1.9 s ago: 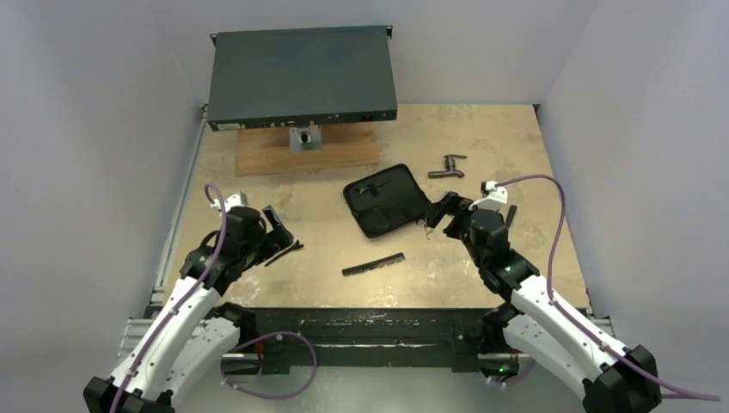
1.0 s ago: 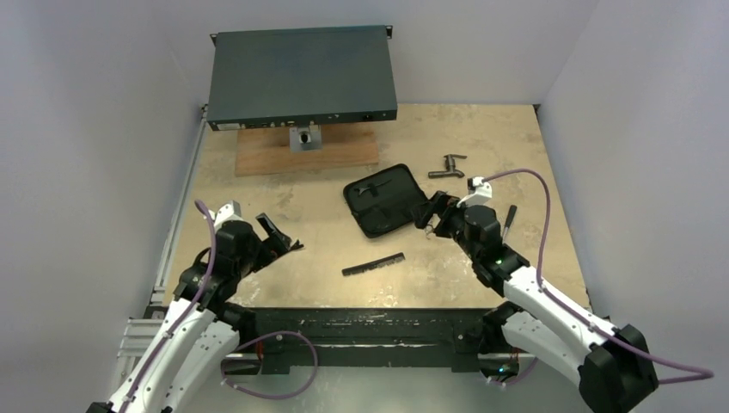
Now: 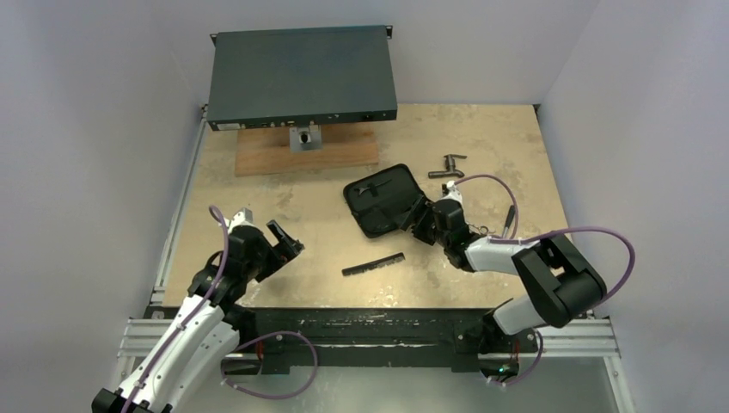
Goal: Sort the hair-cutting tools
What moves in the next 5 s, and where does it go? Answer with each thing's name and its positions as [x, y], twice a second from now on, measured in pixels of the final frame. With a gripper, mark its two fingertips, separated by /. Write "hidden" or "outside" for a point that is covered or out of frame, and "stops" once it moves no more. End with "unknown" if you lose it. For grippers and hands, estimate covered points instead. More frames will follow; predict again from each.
open black zip case: [386, 201] [386, 201] [381, 200] [365, 216] [356, 227] [352, 232] [353, 232] [355, 232] [357, 231] stops
robot's left gripper: [277, 263]/[301, 246] [278, 263]/[301, 246] [278, 263]/[301, 246] [280, 263]/[302, 246] [280, 263]/[302, 246] [280, 263]/[302, 246] [303, 265]/[324, 254] [312, 261]/[333, 251] [321, 253]/[341, 243] [324, 247]/[345, 237] [315, 244]/[339, 232]
robot's right gripper: [394, 217]/[412, 227] [394, 217]/[401, 221] [394, 217]/[395, 218] [379, 232]/[380, 232] [365, 242]/[369, 245] [371, 235]/[390, 244] [390, 208]/[407, 212] [388, 212]/[406, 214] [388, 221]/[403, 223] [393, 231]/[406, 233] [392, 223]/[411, 226]

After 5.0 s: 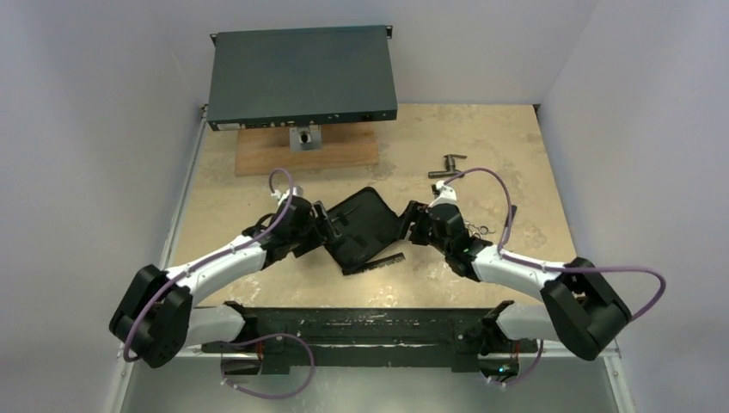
robot's left gripper: [316, 245]/[339, 233] [306, 239]/[329, 228] [291, 251]/[315, 239] [298, 260]/[318, 251] [310, 263]/[330, 255] [317, 257]/[337, 249] [319, 245]/[338, 235] [310, 237]/[328, 230] [329, 264]/[342, 263] [342, 267]/[348, 267] [345, 267]/[349, 267]
robot's right gripper: [392, 223]/[410, 227] [390, 229]/[410, 227] [389, 249]/[408, 247] [397, 261]/[414, 262] [391, 245]/[408, 249] [382, 231]/[393, 234] [379, 227]/[390, 231] [393, 229]/[407, 232] [401, 247]/[416, 251] stops

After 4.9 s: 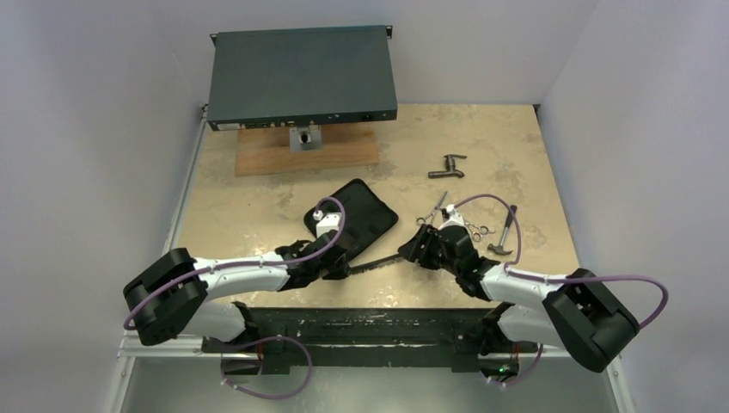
black comb: [374, 265] [374, 265] [374, 265] [374, 264] [376, 262] [383, 251] [364, 224] [356, 215] [352, 216] [350, 221] [350, 222]
robot's left gripper: [344, 267]/[348, 267] [347, 267]/[351, 267] [348, 267]/[351, 267] [348, 266]/[351, 266] [340, 267]/[343, 267] [320, 253]/[325, 252] [293, 248]/[298, 247] [287, 252]/[293, 250] [290, 253]/[296, 251] stops
robot's right gripper: [399, 249]/[412, 253] [395, 250]/[407, 253] [393, 251]/[401, 253] [396, 254]/[398, 254] [401, 250]/[402, 251] [405, 240]/[407, 240] [383, 212]/[384, 212] [372, 193]/[374, 193] [368, 198]/[369, 198] [372, 202]/[374, 203] [376, 204]/[385, 205]

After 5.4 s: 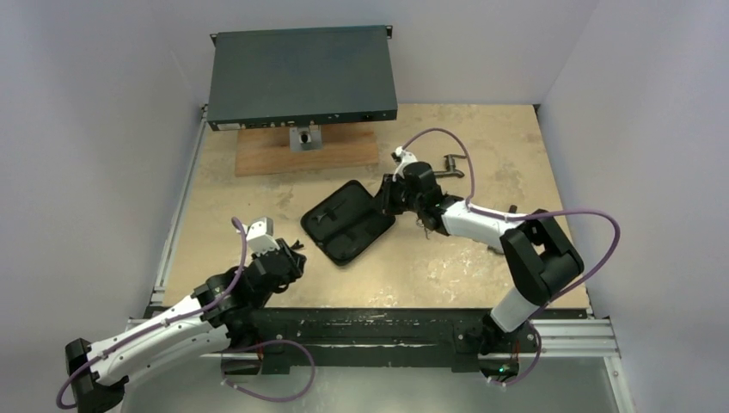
silver scissors: [433, 213] [433, 213] [433, 213] [433, 213] [433, 213] [433, 213] [433, 213] [432, 214] [429, 224] [427, 234] [425, 241]
robot's left gripper: [298, 258]/[304, 257] [299, 259]/[304, 258] [296, 260]/[302, 258] [295, 259]/[300, 257] [295, 256]/[305, 253] [300, 257]/[323, 251] [301, 258]/[322, 251] [302, 254]/[322, 247] [308, 255]/[328, 248] [310, 257]/[330, 250] [314, 251]/[334, 244]
robot's right gripper: [372, 203]/[375, 203] [376, 215]/[378, 215] [371, 209]/[373, 209] [374, 200]/[380, 200] [417, 212]/[428, 215] [425, 221]/[437, 225] [425, 220]/[436, 224] [428, 222]/[433, 224] [423, 234]/[425, 235] [422, 247]/[430, 250] [428, 226]/[439, 230]

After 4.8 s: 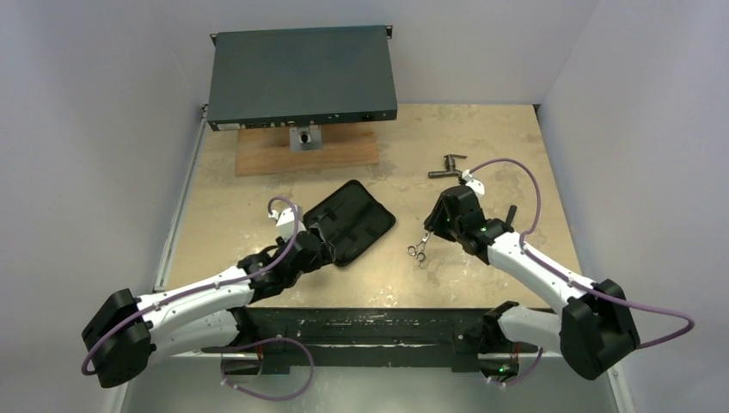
open black zip case: [349, 222] [349, 222] [349, 222] [349, 222] [349, 223] [352, 226] [362, 231] [372, 236] stops
black comb: [350, 222] [350, 222] [350, 222] [350, 222] [350, 223] [354, 226] [365, 231] [375, 237] stops
robot's left gripper: [312, 253]/[332, 247] [314, 251]/[334, 245] [311, 249]/[330, 243] [296, 250]/[315, 241] [292, 255]/[311, 246] [291, 256]/[310, 248] [295, 256]/[314, 247] [313, 236]/[336, 230] [331, 230]/[349, 227] [318, 232]/[338, 227] [277, 233]/[304, 225]
robot's right gripper: [426, 222]/[437, 226] [425, 228]/[436, 232] [413, 221]/[425, 224] [378, 225]/[392, 232] [373, 228]/[381, 233] [381, 232]/[384, 233] [396, 236]/[399, 237] [406, 240]/[410, 240] [409, 239]/[417, 240] [405, 227]/[420, 229] [408, 218]/[423, 220]

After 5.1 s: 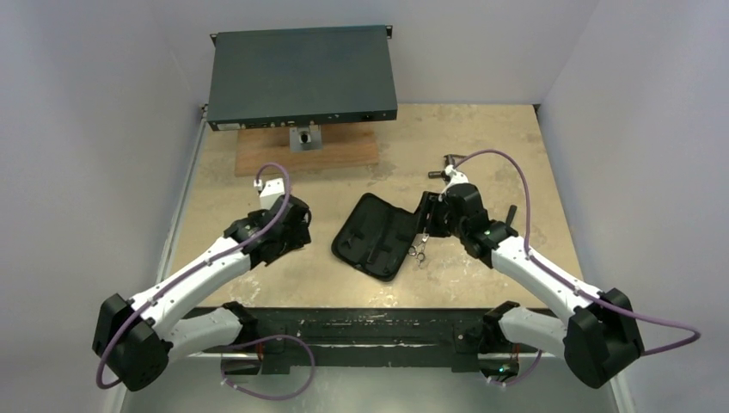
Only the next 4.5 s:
thin black hair clip: [285, 253] [285, 253] [285, 253] [288, 257] [292, 260] [298, 256] [319, 247] [354, 241] [368, 236] [372, 234]
robot's left gripper: [273, 239]/[300, 233] [268, 247]/[297, 243] [280, 240]/[305, 238] [291, 242]/[304, 241] [301, 245]/[304, 244] [305, 237]/[307, 237] [317, 220]/[318, 220] [356, 220]/[357, 220] [368, 212]/[368, 212] [370, 213]/[370, 213]
robot's right gripper: [409, 221]/[424, 222] [409, 226]/[423, 226] [408, 228]/[422, 227] [409, 228]/[422, 227] [410, 227]/[423, 227] [410, 227]/[423, 227] [401, 226]/[413, 222] [373, 253]/[380, 239] [369, 248]/[374, 234] [370, 238]/[377, 225]

